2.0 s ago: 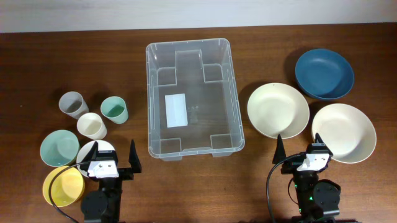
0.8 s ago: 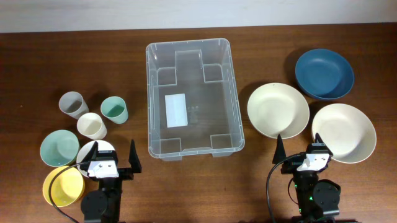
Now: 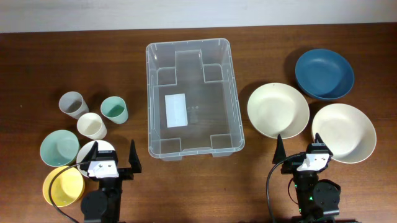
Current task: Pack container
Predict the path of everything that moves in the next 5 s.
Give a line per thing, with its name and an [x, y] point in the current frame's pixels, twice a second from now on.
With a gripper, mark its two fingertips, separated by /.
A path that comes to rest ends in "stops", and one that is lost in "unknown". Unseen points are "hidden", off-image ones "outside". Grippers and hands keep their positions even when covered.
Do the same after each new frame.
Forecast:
robot's left gripper: [98, 142]/[132, 140] [98, 142]/[132, 140] [98, 142]/[132, 140] [97, 143]/[131, 141] [90, 127]/[126, 123] [89, 117]/[126, 113] stops
robot's right gripper: [280, 136]/[314, 135] [280, 136]/[314, 135] [280, 136]/[314, 135] [279, 137]/[312, 138] [285, 119]/[320, 120] [286, 105]/[324, 105] [305, 88]/[339, 91] [293, 98]/[321, 100] [292, 99]/[318, 102] [288, 103]/[312, 105] [291, 105]/[306, 106]

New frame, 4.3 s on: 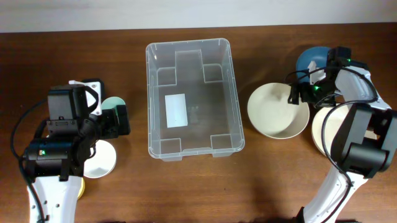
cream large bowl: [278, 110] [277, 109] [276, 108] [274, 103] [267, 84] [260, 64] [226, 56] [194, 75] [196, 87] stops
robot's left gripper: [89, 117]/[126, 113] [89, 117]/[126, 113] [89, 117]/[126, 113] [89, 117]/[126, 113] [89, 117]/[126, 113] [89, 117]/[126, 113] [79, 120]/[116, 112] [75, 122]/[112, 112] stops
robot's right gripper: [289, 102]/[314, 104] [290, 104]/[308, 106] [295, 106]/[302, 107] [294, 108]/[294, 108] [291, 107]/[291, 107] [316, 70]/[316, 70] [250, 48]/[250, 48] [217, 72]/[217, 72] [213, 78]/[220, 76] [266, 30]/[293, 26] [299, 73]/[323, 74]

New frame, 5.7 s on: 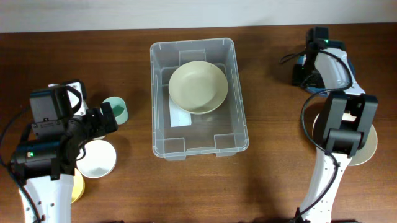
blue large bowl: [326, 71] [335, 83] [341, 77] hidden [197, 72] [198, 79] [198, 87] stops
cream large bowl: [345, 135] [345, 143] [345, 146] [345, 146] [345, 146] [345, 146] [345, 146] [345, 146] [346, 146] [348, 147] [335, 96]
robot's right gripper: [297, 85]/[314, 86] [307, 86]/[310, 86] [312, 74]/[312, 74] [251, 42]/[251, 42] [190, 95]/[190, 95] [196, 88]/[199, 81] [320, 58]/[356, 71] [325, 100]/[351, 119] [310, 121]/[331, 138] [321, 128]/[321, 128] [310, 86]/[310, 86]

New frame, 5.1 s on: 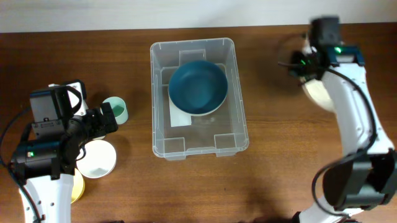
cream large bowl: [332, 83] [220, 44] [200, 75] [197, 86] stops
robot's right gripper: [296, 64]/[296, 64] [197, 76]/[197, 76] [183, 98]/[186, 89] [212, 66]/[223, 59] [265, 79]/[266, 79] [251, 91]/[254, 91] [241, 98]/[244, 98] [254, 65]/[254, 64] [224, 56]/[224, 56] [220, 67]/[220, 67] [220, 72]/[220, 72]

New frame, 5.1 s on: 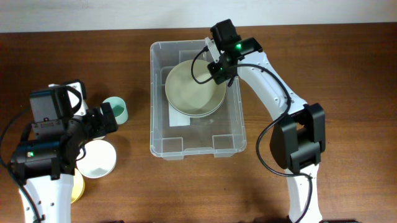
robot's left gripper: [75, 122]/[112, 112] [75, 122]/[112, 112] [75, 122]/[111, 112] [75, 122]/[111, 112] [84, 91]/[118, 85] [95, 92]/[128, 89] [108, 97]/[138, 95] [122, 102]/[137, 102] [126, 113]/[131, 113] [125, 110]/[125, 110] [188, 89]/[188, 89]
robot's right gripper: [220, 72]/[220, 72] [272, 71]/[277, 71] [314, 135]/[336, 141] [318, 148]/[345, 157] [311, 120]/[346, 133] [311, 105]/[339, 116] [306, 106]/[332, 116] stops

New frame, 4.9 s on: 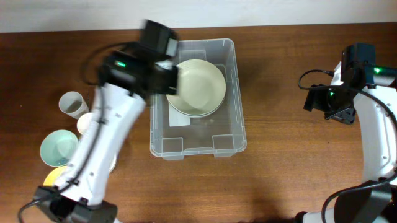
cream cup: [92, 126] [92, 126] [92, 126] [92, 126] [92, 126] [92, 126] [92, 126] [91, 126] hidden [205, 116] [217, 124]
robot's left gripper: [168, 82]/[169, 82] [225, 115]/[226, 115] [230, 134]/[231, 134] [222, 135]/[238, 134] [162, 87]/[188, 83] [72, 105]/[97, 93] [93, 130]/[112, 122] [103, 121]/[103, 121] [151, 84]/[151, 84] [225, 118]/[225, 118] [226, 125]/[235, 127]

